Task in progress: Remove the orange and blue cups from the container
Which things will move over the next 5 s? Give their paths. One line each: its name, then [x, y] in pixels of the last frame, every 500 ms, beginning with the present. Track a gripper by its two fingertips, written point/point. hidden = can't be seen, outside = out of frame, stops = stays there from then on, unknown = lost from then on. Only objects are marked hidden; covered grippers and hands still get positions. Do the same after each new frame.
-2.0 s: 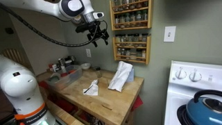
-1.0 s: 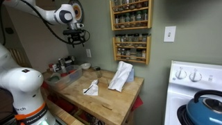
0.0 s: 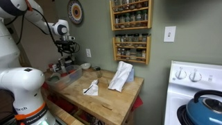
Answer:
orange cup: [72, 73] [72, 73] [72, 73] [72, 73] [72, 73] [72, 73] [72, 73] [72, 73] [71, 73] [71, 72] [69, 67]
gripper: [72, 56]/[63, 56] [72, 59]/[63, 59] [73, 63]/[65, 63] [74, 69]/[67, 68] [74, 72]/[69, 71] [74, 72]/[69, 70] [74, 72]/[70, 71] [74, 73]/[71, 71] [73, 73]/[72, 72] [73, 72]/[73, 72] [70, 65]/[70, 65]

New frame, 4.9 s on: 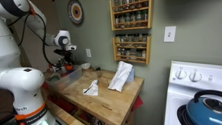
orange cup: [69, 67] [68, 65] [75, 71] [82, 76] [82, 81] stops
gripper: [70, 66]/[70, 66] [69, 64]/[69, 64] [79, 68]/[79, 67] [83, 76]/[83, 76] [84, 81]/[84, 80] [82, 67]/[79, 65] [77, 61]/[72, 59] [76, 69]/[70, 67] [77, 72]/[71, 70] [76, 73]/[72, 71] [75, 73]/[72, 72]

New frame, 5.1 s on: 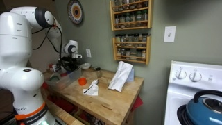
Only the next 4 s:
blue cup: [72, 74] [71, 72] [75, 71] [79, 70] [83, 69] [87, 73] [88, 77] stops
gripper: [74, 73]/[72, 72] [74, 71]/[74, 71] [74, 62]/[74, 62] [81, 64]/[81, 64] [83, 70]/[83, 70] [86, 74]/[86, 74] [87, 76]/[87, 76] [87, 72]/[87, 68] [82, 63]/[79, 60]

